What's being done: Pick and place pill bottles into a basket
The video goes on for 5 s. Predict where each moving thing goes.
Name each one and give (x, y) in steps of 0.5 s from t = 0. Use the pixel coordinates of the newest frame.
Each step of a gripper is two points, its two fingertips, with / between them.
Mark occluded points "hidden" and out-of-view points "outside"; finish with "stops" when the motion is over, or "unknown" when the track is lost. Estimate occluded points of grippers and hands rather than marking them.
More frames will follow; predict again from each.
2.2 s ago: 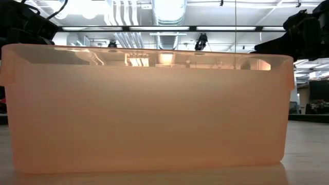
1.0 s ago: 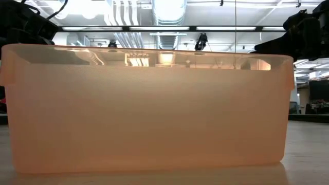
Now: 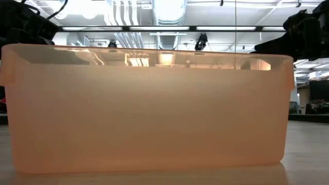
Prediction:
robot's right gripper: (253, 48)/(249, 55) (253, 48)/(249, 55) (253, 37)/(249, 47) (259, 11)/(253, 24) outside outside outside outside outside outside outside

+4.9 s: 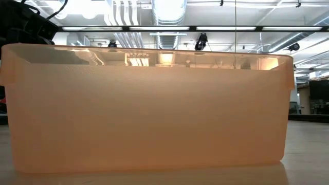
white pill bottle: hidden hidden hidden hidden hidden hidden hidden hidden (314, 21) (259, 12) (229, 42)
robot's right gripper: outside outside outside outside outside outside outside outside outside/(304, 6) outside (234, 3)/(214, 22)

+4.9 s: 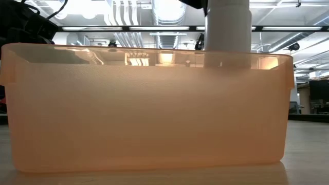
white pill bottle: (228, 37) (232, 60) (237, 83) (242, 106) stops
robot's right gripper: outside/(214, 17) (235, 42)/(212, 56) (238, 65)/(213, 76) (254, 79)/(216, 92) (254, 53)/(214, 73) (243, 14)/(208, 41) (205, 23)/(184, 43) (183, 41)/(169, 54) (172, 52)/(161, 62) (166, 58)/(158, 66) (165, 60)/(157, 67)

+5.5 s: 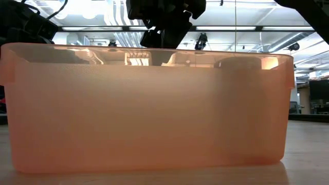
white pill bottle: hidden hidden hidden hidden hidden hidden hidden hidden hidden (166, 53) (185, 38)
robot's right gripper: (163, 62)/(156, 69) (165, 77)/(157, 83) (162, 87)/(155, 91) (167, 103)/(159, 106) (163, 100)/(155, 103) (163, 98)/(155, 101) (165, 99)/(158, 101) (164, 99)/(159, 101) (162, 74)/(157, 78) (166, 41)/(161, 48) (187, 24)/(178, 35)

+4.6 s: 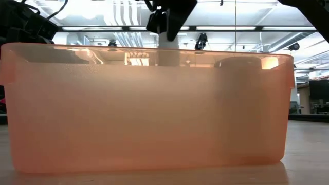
white pill bottle: (169, 52) (189, 35) (194, 22) (186, 9) (172, 10) (164, 20) (169, 46) (172, 71) (173, 91) (174, 98) (174, 105)
robot's right gripper: (171, 40)/(165, 47) (191, 19)/(181, 31) outside/(184, 15) outside outside outside/(157, 9) (182, 27)/(161, 47) (183, 51)/(162, 66) (180, 61)/(159, 74) (181, 58)/(156, 75) (178, 38)/(152, 61)

